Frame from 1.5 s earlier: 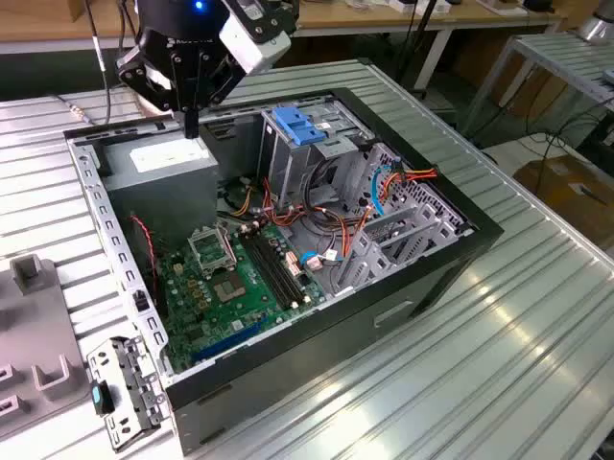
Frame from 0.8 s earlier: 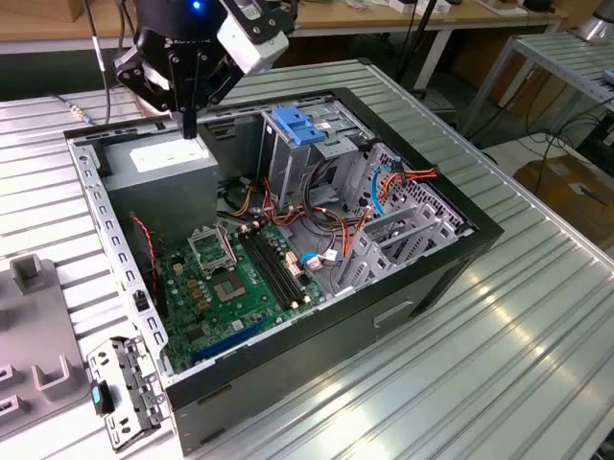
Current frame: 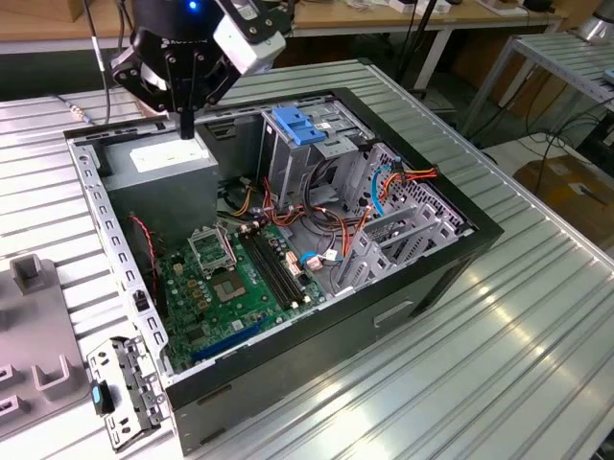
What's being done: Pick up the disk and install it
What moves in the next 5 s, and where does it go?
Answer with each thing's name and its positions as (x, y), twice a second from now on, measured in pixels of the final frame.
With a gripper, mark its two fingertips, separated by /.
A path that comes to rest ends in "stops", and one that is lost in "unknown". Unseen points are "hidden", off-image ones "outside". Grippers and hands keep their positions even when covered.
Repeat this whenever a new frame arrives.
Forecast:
gripper: (190, 139)/(189, 139) (188, 139)/(188, 139) (187, 140)/(186, 140) (185, 140)/(184, 140) (183, 140)/(183, 140) (181, 141)/(181, 141) (179, 141)/(178, 141) (176, 142)/(175, 142) (172, 143)/(172, 143) (168, 144)/(167, 144) (164, 145)/(163, 145)

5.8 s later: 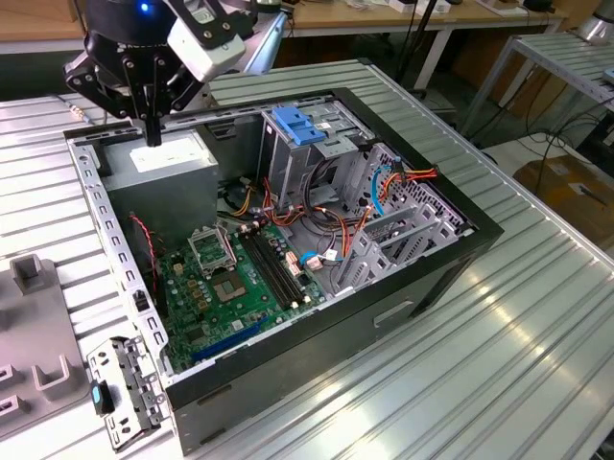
gripper: (158, 147)/(157, 147) (154, 147)/(154, 148) (151, 148)/(150, 148) (148, 149)/(147, 149) (145, 150)/(144, 150) (141, 151)/(141, 151) (138, 152)/(138, 152) (135, 152)/(134, 153) (131, 153)/(130, 154) (128, 154)/(128, 154) (124, 155)/(124, 155)

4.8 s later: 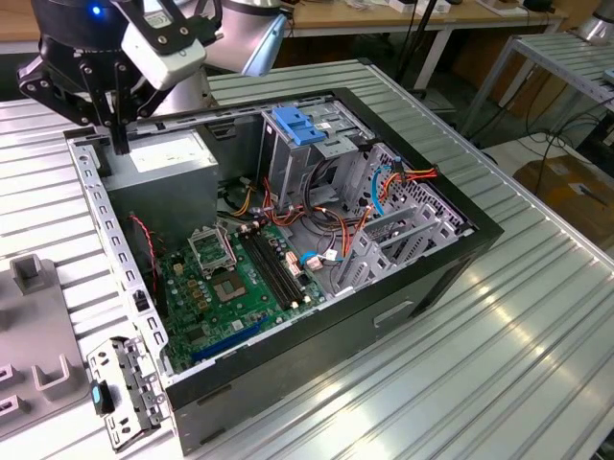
gripper: (126, 155)/(125, 155) (123, 155)/(122, 156) (121, 156)/(120, 156) (118, 157)/(118, 157) (116, 157)/(115, 157) (114, 158)/(113, 158) (112, 159)/(111, 159) (109, 159)/(108, 159) (105, 160)/(105, 161) (103, 161)/(102, 161) (100, 162)/(99, 162)

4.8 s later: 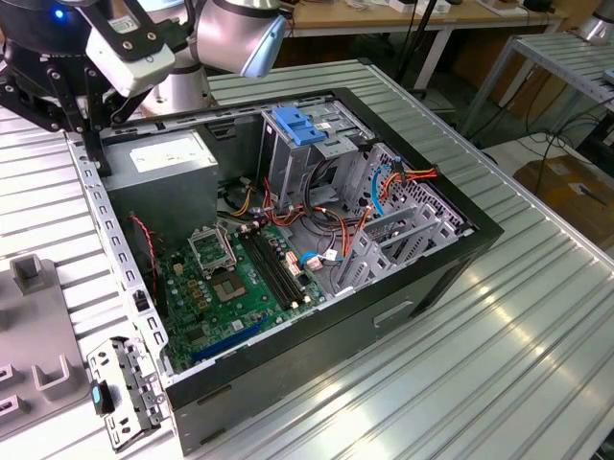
gripper: (101, 162)/(100, 162) (98, 162)/(98, 163) (96, 163)/(95, 163) (93, 164)/(92, 164) (90, 165)/(90, 165) (88, 166)/(87, 166) (84, 167)/(83, 167) (82, 167)/(81, 168) (78, 169)/(77, 169) (75, 169)/(74, 170) (72, 170)/(71, 170)

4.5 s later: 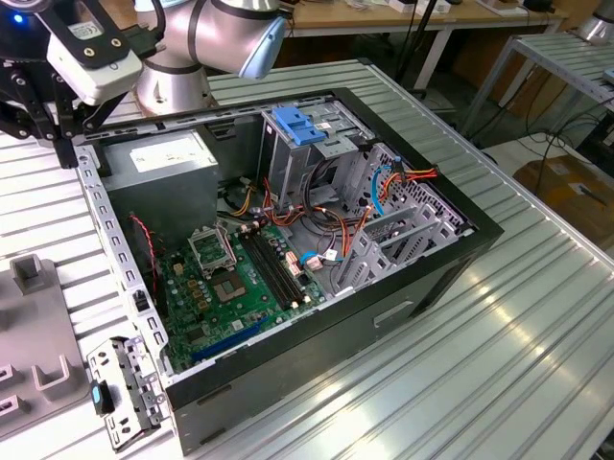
gripper: (75, 169)/(74, 170) (72, 170)/(71, 170) (68, 171)/(67, 172) (65, 172)/(64, 172) (60, 174)/(60, 174) (58, 174)/(58, 174) (58, 174)/(57, 174) (51, 176)/(50, 176) (45, 177)/(44, 177) (37, 178)/(36, 179) (26, 180)/(25, 180)

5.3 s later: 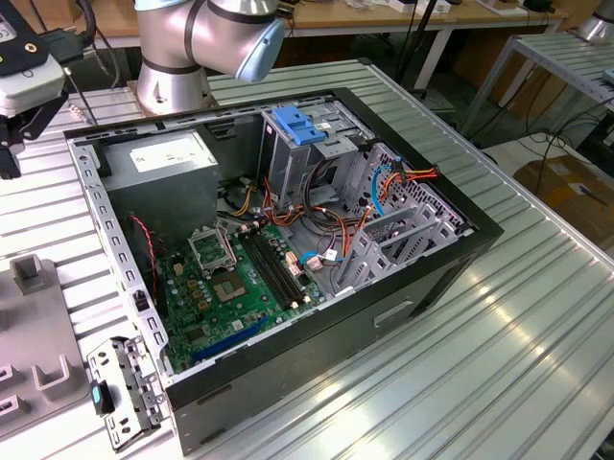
gripper: (20, 181)/(19, 181) (8, 182)/(7, 182) outside outside outside outside outside outside outside outside outside

